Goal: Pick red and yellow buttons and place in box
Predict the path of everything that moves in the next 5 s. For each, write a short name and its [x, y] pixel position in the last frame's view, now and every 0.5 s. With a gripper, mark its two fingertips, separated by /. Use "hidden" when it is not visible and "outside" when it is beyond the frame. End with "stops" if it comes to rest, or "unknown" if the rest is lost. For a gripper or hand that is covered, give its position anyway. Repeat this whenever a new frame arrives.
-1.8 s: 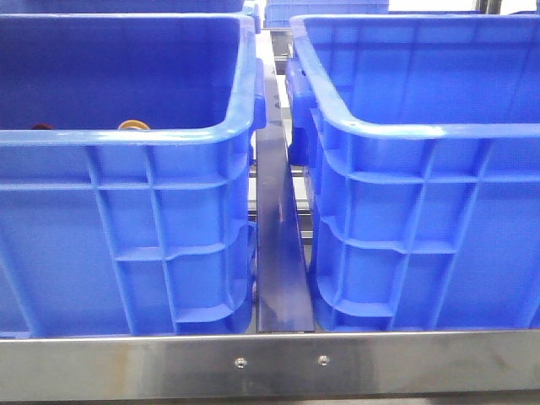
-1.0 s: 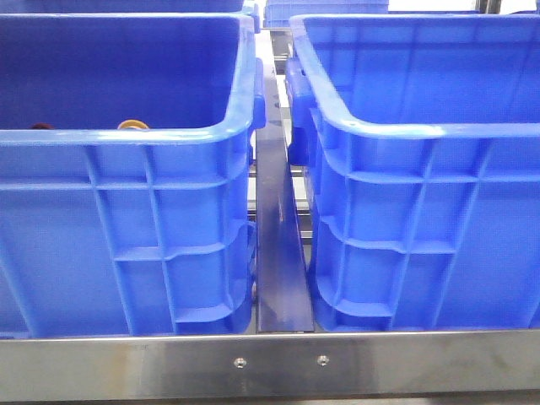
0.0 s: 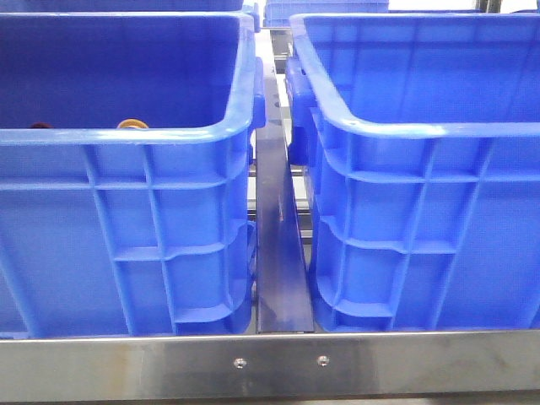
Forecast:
red push button: [34, 150] [34, 150] [30, 138] [26, 125] [24, 96] [71, 33] [186, 31] [269, 37] [283, 42] stops
left gripper: outside [0, 118]/[4, 116] [2, 123]/[13, 119] [3, 127]/[22, 121] [7, 113]/[32, 105] [63, 55]/[87, 44] [181, 51]/[207, 38] [261, 60]/[291, 47] [273, 65]/[306, 53] stops

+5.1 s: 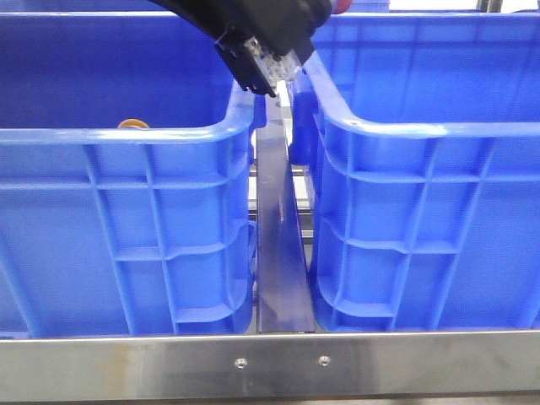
red push button: [285, 45] [285, 45] [285, 44] [285, 43] [333, 27] [416, 14] [486, 55] [456, 111] [440, 132] stops
left gripper: [274, 68]/[307, 56] [274, 68]/[307, 56] [274, 67]/[307, 55] [274, 66]/[307, 54] [259, 60]/[304, 51] [239, 52]/[301, 47] [239, 52]/[301, 47] [240, 52]/[302, 47] [240, 48]/[304, 43] stops
right gripper: outside outside outside [321, 25]/[322, 0] outside outside [477, 21]/[518, 22] [440, 83]/[474, 84] [423, 107]/[461, 106] [410, 90]/[472, 90] outside

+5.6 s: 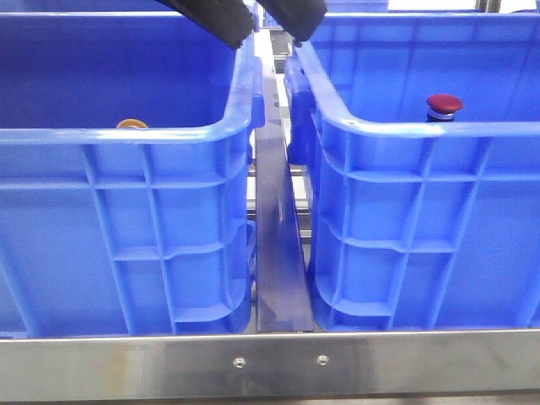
yellow push button: [130, 147] [130, 147] [130, 147] [130, 147] [130, 147] [144, 111] [163, 64] [182, 16] [254, 32] [287, 40] [287, 39]
left gripper: [240, 46]/[305, 40] [124, 21]/[194, 13] [22, 83]/[93, 85] [62, 125]/[126, 128] [86, 147]/[146, 147] [115, 115]/[165, 115] [146, 67]/[185, 67] [178, 19]/[204, 19] [252, 35]/[281, 39] [285, 44]/[316, 49] [285, 42]/[315, 47]

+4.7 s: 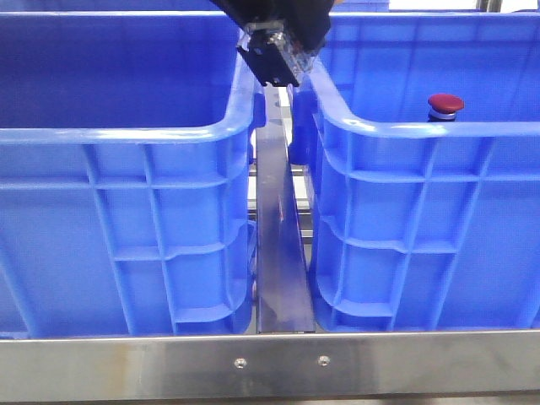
yellow push button: [287, 40] [287, 38] [333, 22] [453, 15] [531, 71] [535, 113] [529, 121] hidden hidden hidden hidden
left gripper: [285, 44]/[316, 49] [284, 40]/[315, 45] [266, 41]/[329, 45] [257, 43]/[337, 44] [258, 42]/[338, 41] [260, 39]/[340, 38] [262, 36]/[343, 35] [262, 36]/[343, 35] outside outside outside
right gripper: outside [329, 14]/[331, 0] outside outside outside outside [510, 98]/[538, 100] [494, 97]/[538, 100] outside outside outside

